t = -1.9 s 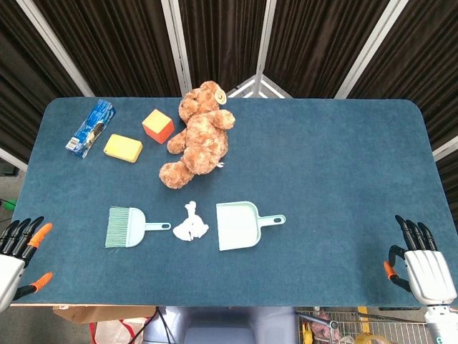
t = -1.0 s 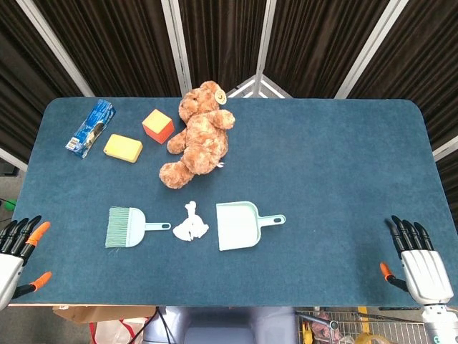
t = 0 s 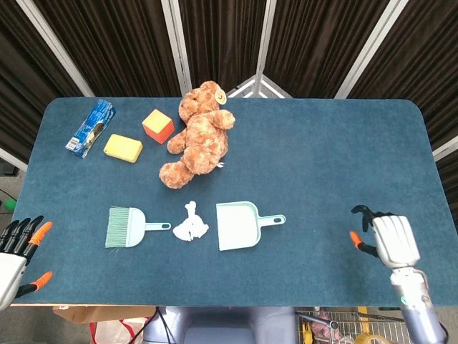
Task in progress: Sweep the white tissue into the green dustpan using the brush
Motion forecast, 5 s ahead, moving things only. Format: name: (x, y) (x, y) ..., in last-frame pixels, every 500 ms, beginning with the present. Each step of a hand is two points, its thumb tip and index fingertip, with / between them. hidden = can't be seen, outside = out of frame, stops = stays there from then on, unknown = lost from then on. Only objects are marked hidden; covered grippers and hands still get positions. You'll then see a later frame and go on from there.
green dustpan: (245, 225) (245, 225) (245, 225) (245, 225) (245, 225) (245, 225) (249, 226) (250, 224) (255, 222) (257, 220) (258, 219)
left robot hand: (51, 273)/(51, 224) (50, 272)/(50, 221) (50, 271)/(50, 221) (49, 269)/(49, 219) (50, 269)/(50, 219) (51, 269)/(51, 219) (57, 257)/(59, 207) (92, 235)/(95, 206) (125, 229)/(128, 211) (139, 232)/(143, 214) (145, 235)/(149, 217)
right robot hand: (351, 232)/(352, 211) (311, 230)/(309, 213) (286, 231)/(283, 215) (281, 229)/(278, 213) (277, 229)/(274, 213) (274, 227)/(272, 214) (278, 225)/(275, 213) (280, 225)/(277, 213) (284, 222)/(282, 210) stops

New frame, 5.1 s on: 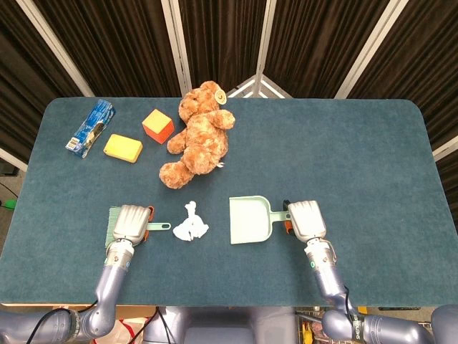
green hand brush: (133, 227) (132, 227) (143, 216) (169, 218) (185, 220) (206, 220) (225, 213) (216, 204) (204, 197) (202, 205) (224, 218)
crumpled white tissue: (191, 224) (191, 224) (191, 224) (191, 224) (192, 224) hidden (223, 215) (225, 215) (220, 213) (220, 213) (226, 213)
left robot hand: (146, 236)/(150, 218) (150, 237)/(154, 220) (157, 229)/(160, 213) (181, 227)/(183, 213) (197, 225)/(199, 213) (218, 226)/(219, 214) (235, 223)/(236, 211) (225, 214)/(226, 201) (210, 208)/(213, 195) (209, 214)/(212, 202) (231, 226)/(234, 214)

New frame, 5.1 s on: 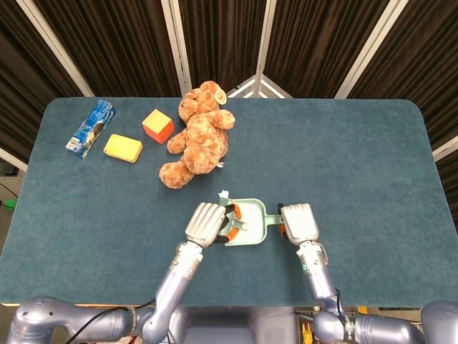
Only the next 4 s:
green hand brush: (230, 221) (248, 224) (243, 213) (226, 196) (187, 188) (143, 199) (139, 213) (160, 219) (160, 219)
crumpled white tissue: (228, 213) (243, 216) stops
left robot hand: (237, 229)/(239, 217) (255, 236)/(258, 224) (245, 228)/(250, 214) (225, 214)/(230, 198) (187, 205)/(193, 188) (145, 214)/(149, 198) (129, 221)/(133, 197) (117, 226)/(122, 177) (92, 257)/(94, 204)
right robot hand: (282, 224)/(279, 212) (283, 224)/(281, 211) (284, 224)/(280, 203) (285, 223)/(279, 192) (290, 224)/(285, 191) (296, 225)/(291, 192) (299, 226)/(294, 193) (316, 224)/(311, 189) (343, 234)/(341, 196)

